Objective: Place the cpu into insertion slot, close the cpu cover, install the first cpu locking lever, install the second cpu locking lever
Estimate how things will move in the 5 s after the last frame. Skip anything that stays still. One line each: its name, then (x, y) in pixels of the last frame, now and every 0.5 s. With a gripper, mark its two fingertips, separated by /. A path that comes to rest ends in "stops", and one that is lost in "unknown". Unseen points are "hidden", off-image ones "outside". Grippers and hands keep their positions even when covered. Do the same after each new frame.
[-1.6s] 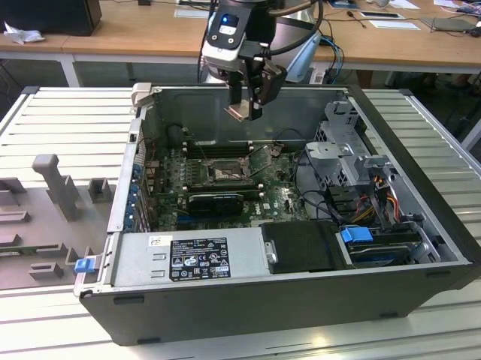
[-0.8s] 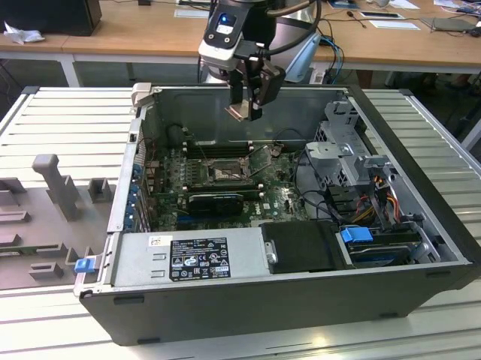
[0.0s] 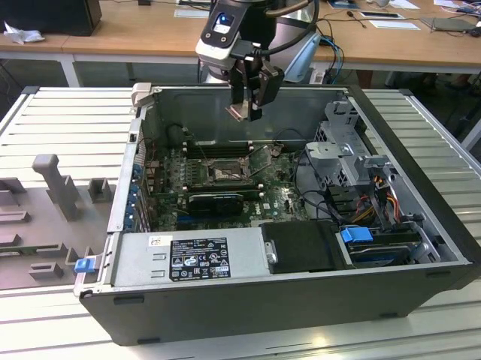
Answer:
silver CPU chip: (243, 111) (243, 112) (243, 113) (243, 114) (243, 114) (244, 115) (244, 115) (245, 116) (245, 118) (246, 119) (246, 122)
gripper: (253, 120)/(239, 106) (253, 120)/(240, 106) (253, 121)/(240, 106) (253, 121)/(241, 106) (252, 124)/(241, 109) (252, 126)/(241, 111) (251, 126)/(242, 111) (251, 127)/(243, 112) (250, 128)/(244, 113) (250, 130)/(245, 114) (249, 132)/(245, 116)

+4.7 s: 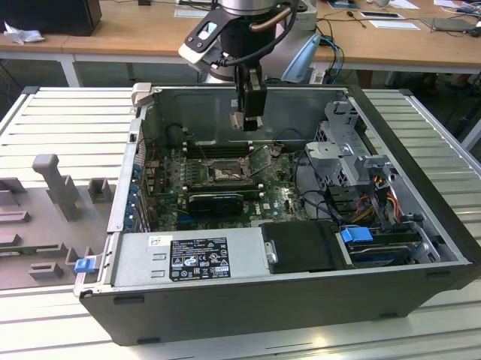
silver CPU chip: (247, 120) (246, 124) (246, 127) (245, 131) (245, 134) (243, 135) (243, 137) (243, 139) (243, 142) (242, 145) (242, 148)
gripper: (249, 131)/(245, 115) (249, 133)/(246, 117) (248, 137)/(246, 121) (246, 142)/(246, 126) (246, 145)/(244, 129) (246, 146)/(243, 130) (246, 147)/(243, 131) (246, 150)/(242, 134) (245, 153)/(241, 137) (245, 155)/(241, 139) (244, 158)/(240, 142)

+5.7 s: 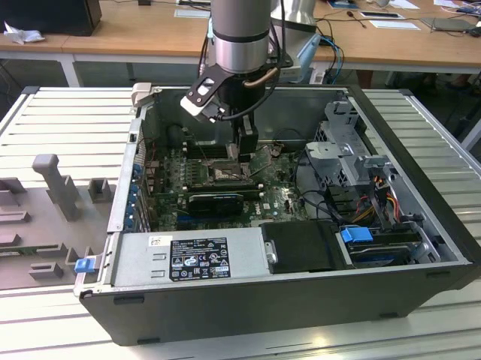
silver CPU chip: (240, 151) (238, 155) (236, 157) (234, 157) (232, 157) (231, 159) (230, 162) (230, 165) (229, 166) stops
gripper: (243, 162)/(239, 146) (242, 165)/(238, 150) (238, 169)/(235, 153) (236, 169)/(233, 153) (234, 169)/(231, 153) (234, 170)/(231, 154) (233, 171)/(230, 156) (231, 175)/(229, 159) stops

